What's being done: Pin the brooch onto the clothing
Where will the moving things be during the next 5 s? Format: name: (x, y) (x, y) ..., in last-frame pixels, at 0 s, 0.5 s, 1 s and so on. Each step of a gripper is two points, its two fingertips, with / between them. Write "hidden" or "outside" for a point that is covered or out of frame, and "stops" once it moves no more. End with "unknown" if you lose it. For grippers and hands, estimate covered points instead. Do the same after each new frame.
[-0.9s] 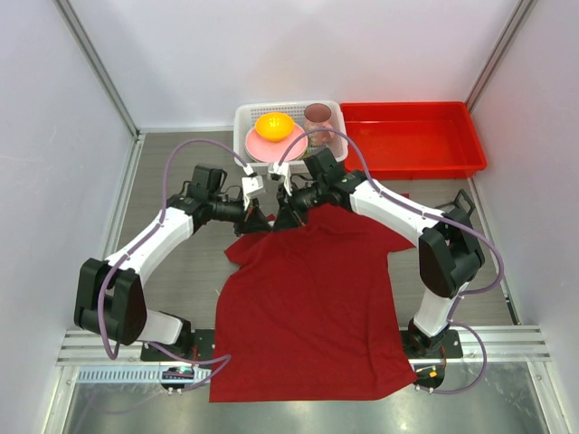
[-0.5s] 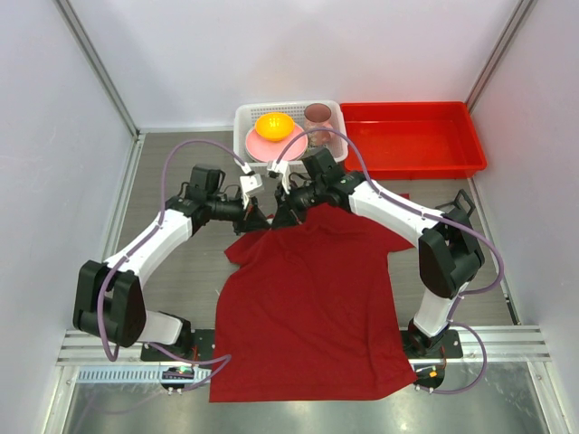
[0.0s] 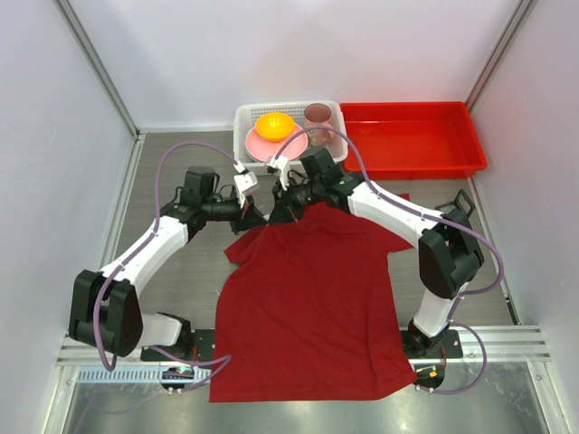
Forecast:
round brooch: (267, 218) (270, 221) (271, 222) hidden hidden hidden (275, 249) (262, 225) (261, 222) stops
red T-shirt: (312, 301) (312, 301) (312, 301) (312, 301) (312, 301) (311, 300) (309, 296) (308, 291) stops
robot's left gripper: (268, 222)/(268, 223) (268, 220)/(268, 220) (268, 227)/(268, 227) (281, 248)/(282, 256) (250, 223)/(258, 233) (258, 228)/(266, 236) (216, 219)/(216, 219) (198, 219)/(205, 221) (225, 205)/(228, 207) (265, 207)/(265, 207) (266, 199)/(266, 199)
robot's right gripper: (272, 219)/(272, 218) (273, 217)/(275, 213) (287, 205)/(292, 195) (319, 210)/(328, 199) (342, 221)/(351, 211) (358, 223)/(367, 216) (373, 223)/(380, 217) (372, 217)/(382, 209) (371, 202)/(371, 202) (365, 208)/(365, 208) (366, 201)/(366, 201)

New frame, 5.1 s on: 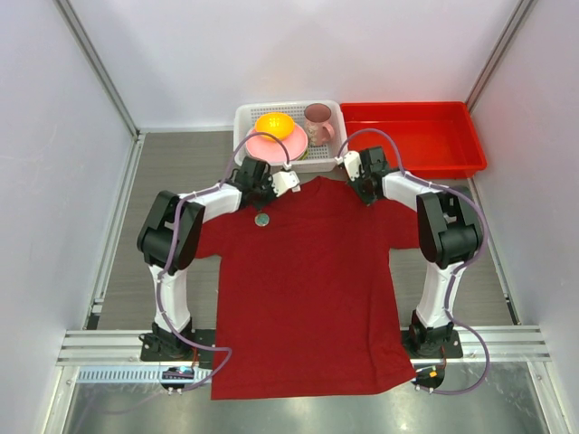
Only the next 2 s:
robot's left gripper: (268, 199)/(268, 199) (272, 192)/(272, 192) (268, 177)/(277, 193) (212, 152)/(238, 163) (189, 236)/(218, 236)
robot's right gripper: (366, 199)/(366, 199) (367, 199)/(367, 199) (356, 188)/(370, 176) (356, 177)/(380, 162) (375, 224)/(399, 218)

